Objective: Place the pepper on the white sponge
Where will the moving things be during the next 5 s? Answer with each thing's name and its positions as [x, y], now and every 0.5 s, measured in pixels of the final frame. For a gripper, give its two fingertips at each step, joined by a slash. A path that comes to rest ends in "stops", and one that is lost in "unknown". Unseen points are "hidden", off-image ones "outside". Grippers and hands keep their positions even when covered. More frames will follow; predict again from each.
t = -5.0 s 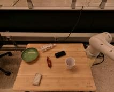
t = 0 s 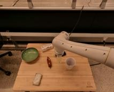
robot's right gripper: [58, 64]/[55, 52] [56, 64]/[54, 52] [55, 63]/[53, 52] [54, 63]/[52, 52] [53, 64]/[51, 53] [52, 65]/[51, 55] [52, 66]/[51, 56] [52, 67]/[51, 56] [52, 67]/[50, 57] stops

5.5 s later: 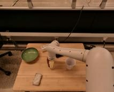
red chili pepper: [49, 62] [48, 63] [48, 63] [48, 63] [47, 63] [47, 64] [47, 64] [47, 64] [46, 64] stops
robot's right gripper: [50, 69]/[48, 59] [49, 70]/[46, 60] [47, 68]/[46, 62] [47, 65]/[47, 64] [46, 65]/[46, 64] [45, 65]/[45, 65] [43, 67]/[43, 66] [41, 68]/[41, 67] [41, 68]/[41, 67] [40, 70]/[40, 69] [39, 71]/[39, 70]

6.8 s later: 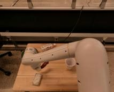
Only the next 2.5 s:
red chili pepper: [44, 65] [44, 66] [42, 69] [39, 71] [40, 73] [41, 74]
robot's right gripper: [39, 71]/[38, 70] [38, 72]/[38, 71] [36, 76]/[35, 75] [33, 79]/[32, 78] [36, 84]/[32, 78] [37, 86]/[31, 75]

